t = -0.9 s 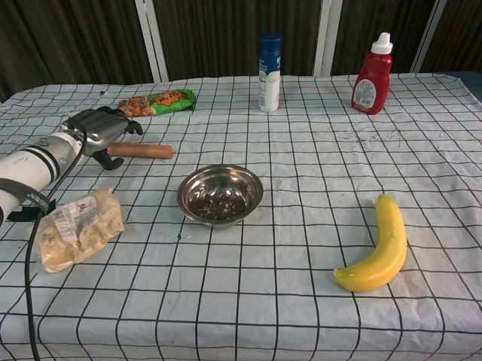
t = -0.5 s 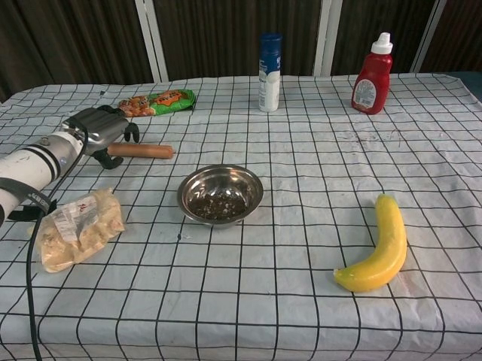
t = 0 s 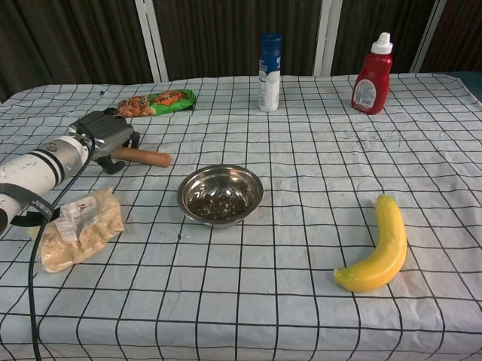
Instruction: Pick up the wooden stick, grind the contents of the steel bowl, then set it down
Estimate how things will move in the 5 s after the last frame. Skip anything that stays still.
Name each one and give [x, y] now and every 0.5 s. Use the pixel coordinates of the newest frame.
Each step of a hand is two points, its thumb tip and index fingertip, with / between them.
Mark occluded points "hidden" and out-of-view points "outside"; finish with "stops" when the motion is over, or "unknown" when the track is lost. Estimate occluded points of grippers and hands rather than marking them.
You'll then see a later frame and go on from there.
wooden stick: [115, 152] [120, 147] [128, 114] [99, 103] [77, 109] [40, 127] [31, 123] [36, 114] [37, 113] [33, 100] [61, 80]
five-fingered robot hand: [123, 163]/[134, 147] [133, 156]/[141, 140] [136, 117]/[134, 96] [107, 96]/[105, 87] [84, 104]/[85, 96] [53, 119]/[60, 117] [53, 108]/[54, 94] [64, 96]/[60, 86] [65, 94]/[71, 89] [53, 87]/[61, 80] [78, 71]/[86, 64]

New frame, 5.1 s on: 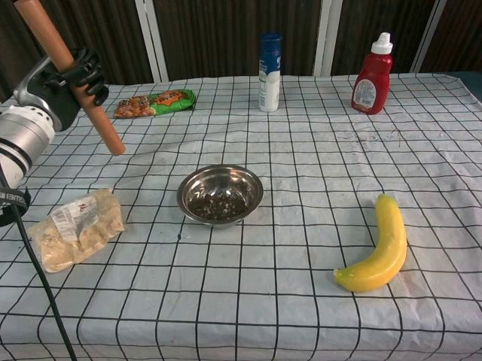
wooden stick: [72, 75] [163, 89] [193, 119] [193, 130] [196, 124] [203, 141] [206, 135] [140, 71] [91, 117] [85, 150] [102, 176]
steel bowl: [220, 195] [220, 195] [220, 195] [221, 196] [228, 199] stops
five-fingered robot hand: [88, 68]/[96, 60] [181, 80]/[188, 73] [212, 114]/[220, 105] [211, 127]/[219, 120] [215, 122]/[224, 114] [222, 141]/[230, 132] [225, 137]/[233, 128] [163, 88]/[170, 77] [124, 125]/[118, 113] [122, 174]/[117, 140] [121, 182]/[135, 149]

